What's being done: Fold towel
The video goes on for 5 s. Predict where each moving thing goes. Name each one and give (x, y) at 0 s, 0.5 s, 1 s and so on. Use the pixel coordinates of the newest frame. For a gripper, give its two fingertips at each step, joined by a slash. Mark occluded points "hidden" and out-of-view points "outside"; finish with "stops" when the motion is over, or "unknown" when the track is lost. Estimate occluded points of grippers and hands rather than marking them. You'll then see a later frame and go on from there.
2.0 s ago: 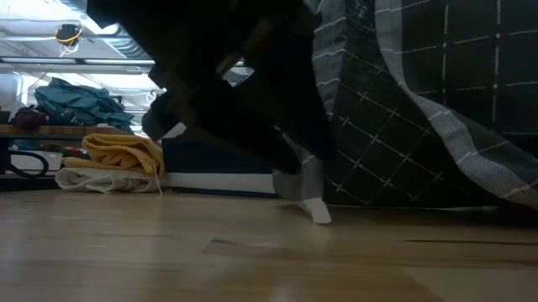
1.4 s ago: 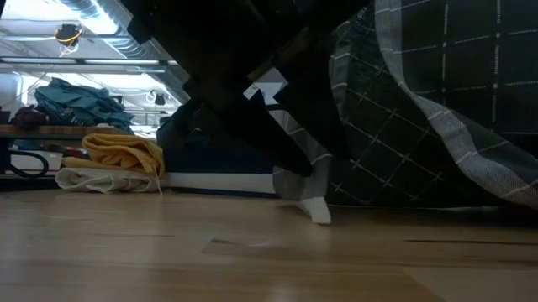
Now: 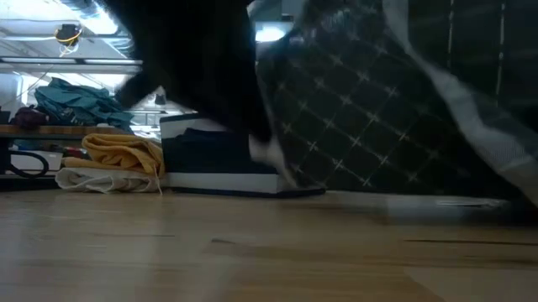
gray checked towel: (420, 88) (437, 75) (413, 70) (393, 68) (376, 70) (370, 74) (370, 74) (370, 72) (361, 77) (351, 84) (336, 96)
robot's left gripper: (262, 139)/(262, 139) outside outside outside outside outside outside outside outside outside outside

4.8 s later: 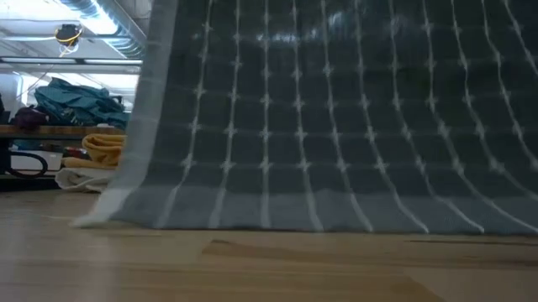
gray checked towel: (345, 88) (349, 101) (362, 110) (366, 113) (366, 113) (338, 113) (309, 113) (298, 128) (300, 143) (324, 148) (322, 160)
robot's left gripper: outside outside outside outside outside outside outside outside outside (175, 15)/(175, 15) (161, 43)/(161, 43)

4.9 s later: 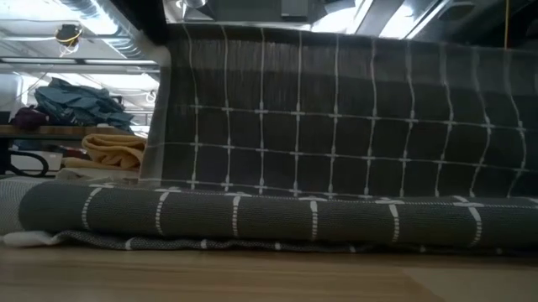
gray checked towel: (324, 155) (315, 178) (306, 201) (303, 210) (303, 210) (303, 210) (303, 210) (303, 210) (304, 210) (329, 211) (345, 211)
robot's left gripper: (161, 42)/(161, 42) (158, 56)/(165, 55) (166, 47)/(175, 37) (220, 4)/outside outside stops
robot's right gripper: outside outside outside (525, 95)/(514, 95) (500, 155)/(492, 156) (495, 170)/(489, 174) (528, 177)/(521, 179) (519, 171)/(512, 175) outside outside outside

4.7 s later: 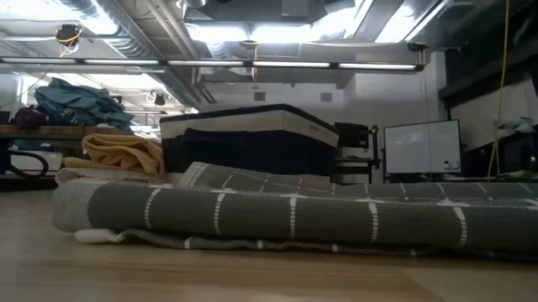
gray checked towel: (345, 211) (345, 211) (345, 211) (345, 211) (345, 211) (345, 213) (362, 213) (360, 211) (337, 209) (351, 196) (371, 186)
robot's left gripper: outside outside outside (163, 86)/(178, 70) (65, 162)/(87, 146) (104, 217)/(128, 204) (143, 227)/(168, 211) (191, 216)/(194, 214) (102, 199)/(102, 199) (138, 104)/(138, 104) (267, 41)/(267, 41)
robot's right gripper: outside outside outside outside outside outside outside outside outside (527, 70)/(524, 79) outside

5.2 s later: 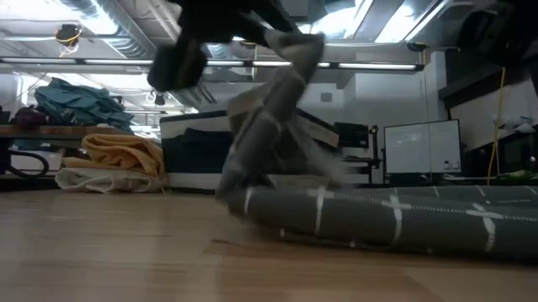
gray checked towel: (374, 189) (398, 198) (411, 209) (416, 221) (420, 231) (420, 231) (420, 231) (412, 227) (399, 221) (408, 223) (406, 219)
robot's left gripper: (298, 49)/(298, 49) (392, 68)/(392, 68) (440, 170)/(442, 169) (453, 158)/(500, 106) (479, 56)/outside (370, 58)/(392, 16) (285, 91)/(310, 48) (257, 113)/(283, 72) (211, 158)/(246, 128) (246, 213)/(293, 182) (261, 232)/(279, 221)
robot's right gripper: outside outside outside outside outside (424, 48)/(422, 56) (365, 157)/(367, 162) (388, 191)/(390, 194) (370, 103)/(371, 109) (444, 59)/(442, 67) (462, 51)/(458, 60)

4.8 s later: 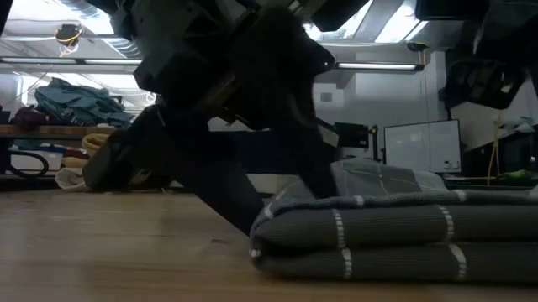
gray checked towel: (420, 225) (385, 210) (350, 195) (329, 189) (317, 189) (310, 189) (327, 184) (345, 172) (282, 185) (256, 201) (300, 205)
robot's left gripper: (268, 238)/(316, 206) (175, 212)/(176, 211) (153, 104)/(154, 104) (206, 100)/(206, 100) (177, 97)/(177, 97) (152, 82)/(152, 81) (182, 60)/(182, 60) (219, 45)/(219, 45) (122, 42)/(127, 20) (76, 63)/(72, 32) outside
robot's right gripper: (469, 49)/(465, 59) (459, 56)/(456, 65) (442, 68)/(440, 76) (422, 64)/(421, 71) (383, 103)/(384, 108) (381, 131)/(382, 136) (377, 180)/(379, 184) (341, 136)/(343, 142) (363, 113)/(363, 120) (484, 169)/(482, 174) (515, 207)/(514, 208)

